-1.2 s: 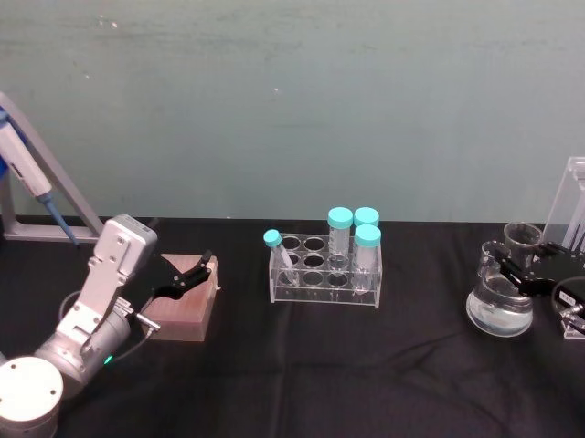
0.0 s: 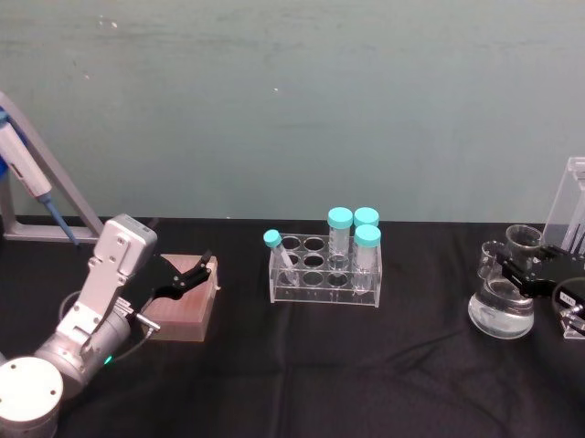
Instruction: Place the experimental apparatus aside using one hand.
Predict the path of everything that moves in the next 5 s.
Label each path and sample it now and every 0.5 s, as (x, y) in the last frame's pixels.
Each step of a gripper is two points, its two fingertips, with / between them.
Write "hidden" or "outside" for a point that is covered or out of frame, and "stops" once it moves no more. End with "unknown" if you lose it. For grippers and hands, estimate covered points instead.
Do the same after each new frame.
robot's right gripper: (504, 256)/(526, 248) (504, 257)/(526, 250) (501, 259)/(523, 252) (501, 261)/(522, 253) (500, 262)/(523, 254) (490, 267)/(533, 252) (488, 267)/(535, 250) (488, 267)/(535, 249) (494, 269)/(543, 251) (498, 274)/(548, 256) (493, 284)/(543, 265)

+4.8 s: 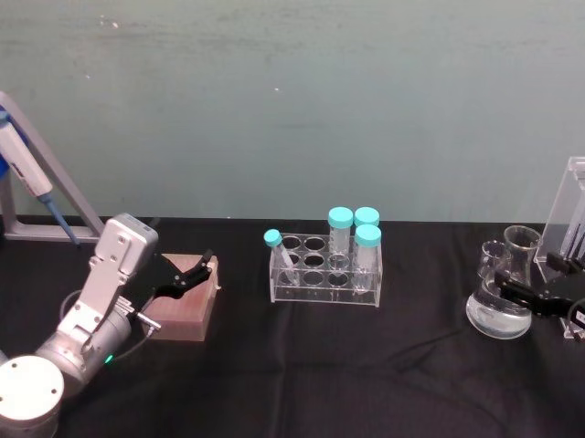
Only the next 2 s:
robot's right gripper: (500, 279)/(550, 262) (469, 292)/(515, 269) (442, 285)/(485, 257) (409, 282)/(448, 250) (404, 285)/(443, 252)

